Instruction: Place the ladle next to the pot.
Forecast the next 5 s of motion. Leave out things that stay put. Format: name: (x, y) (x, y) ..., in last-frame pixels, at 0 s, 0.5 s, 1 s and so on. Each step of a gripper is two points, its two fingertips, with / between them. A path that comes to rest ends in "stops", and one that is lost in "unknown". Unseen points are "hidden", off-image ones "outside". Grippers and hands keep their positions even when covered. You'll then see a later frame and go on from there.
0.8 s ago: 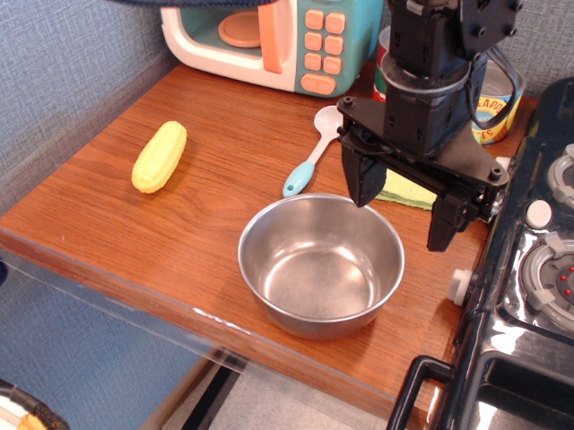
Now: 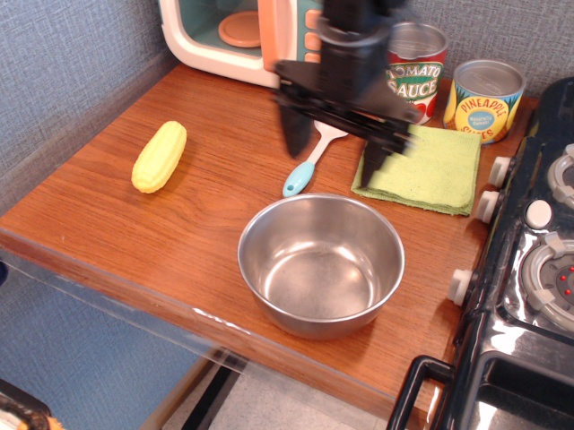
white ladle with light blue handle: (318, 150) (318, 150) (318, 150) (318, 150) (314, 149) (281, 155) (248, 162) (216, 168) (206, 194) (206, 208) (206, 208)
black robot gripper: (295, 157)/(365, 186) (257, 172)/(320, 191) (262, 175)/(321, 190) (270, 179)/(316, 191) (278, 189)/(305, 193) (240, 195)/(267, 202) (202, 202)/(230, 210) (165, 208)/(192, 218) (152, 235)/(184, 247) (144, 249)/(197, 269) (144, 223)/(204, 245)

